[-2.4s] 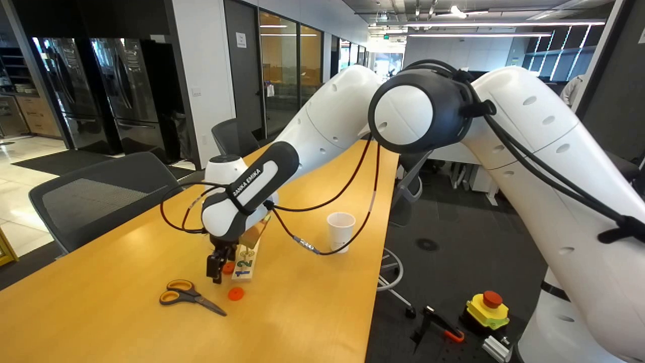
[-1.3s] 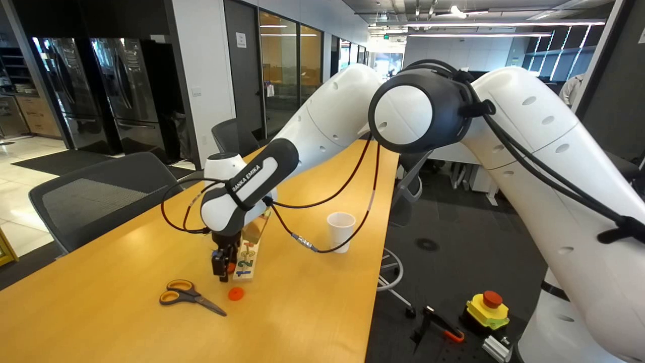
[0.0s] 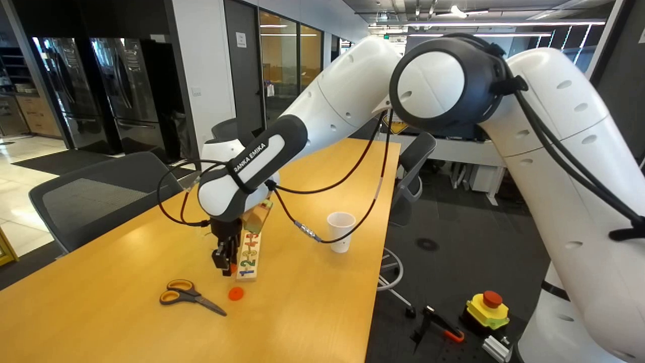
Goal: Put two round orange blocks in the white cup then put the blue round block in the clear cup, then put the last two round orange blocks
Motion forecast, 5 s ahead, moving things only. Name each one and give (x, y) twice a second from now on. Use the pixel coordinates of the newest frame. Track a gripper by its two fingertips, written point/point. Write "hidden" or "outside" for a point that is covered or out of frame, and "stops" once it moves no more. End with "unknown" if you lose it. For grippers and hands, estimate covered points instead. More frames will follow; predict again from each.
round orange block: (231, 267) (266, 239) (301, 212) (325, 211) (337, 213) (340, 216) hidden hidden hidden hidden hidden
gripper: (233, 265)/(228, 274) (262, 234)/(255, 242) (306, 210)/(297, 216) (333, 208)/(324, 213) (344, 212)/(334, 217) (346, 215)/(336, 219) (350, 211)/(328, 220) (329, 215)/(305, 227) (310, 238)/(282, 251) (294, 259)/(260, 266) (271, 278)/(237, 277)

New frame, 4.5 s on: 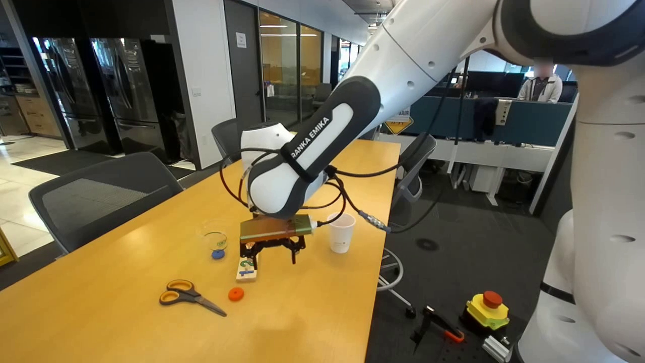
round orange block: (236, 293) (236, 293) (236, 293) (236, 293) (236, 293) (236, 293) (237, 293) (247, 279) (275, 238) (300, 218) (323, 212)
gripper: (293, 260)/(258, 266) (270, 279)/(235, 278) (255, 287)/(222, 281) (255, 294)/(222, 289) (254, 296)/(221, 293) (255, 294)/(222, 293) (247, 295)/(230, 295) (251, 286)/(236, 288) (277, 239)/(263, 239) (314, 210)/(302, 210) (334, 207)/(322, 207)

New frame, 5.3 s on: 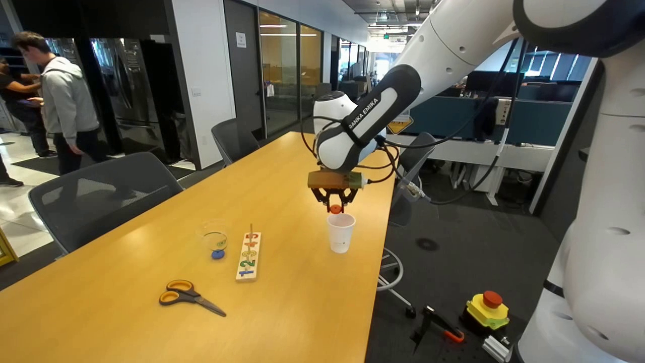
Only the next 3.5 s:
gripper: (342, 210)/(330, 210) (349, 217)/(336, 217) (352, 218)/(332, 219) (368, 203)/(340, 206) (413, 186)/(384, 193) (441, 180)/(411, 187) (454, 184)/(425, 190) unknown

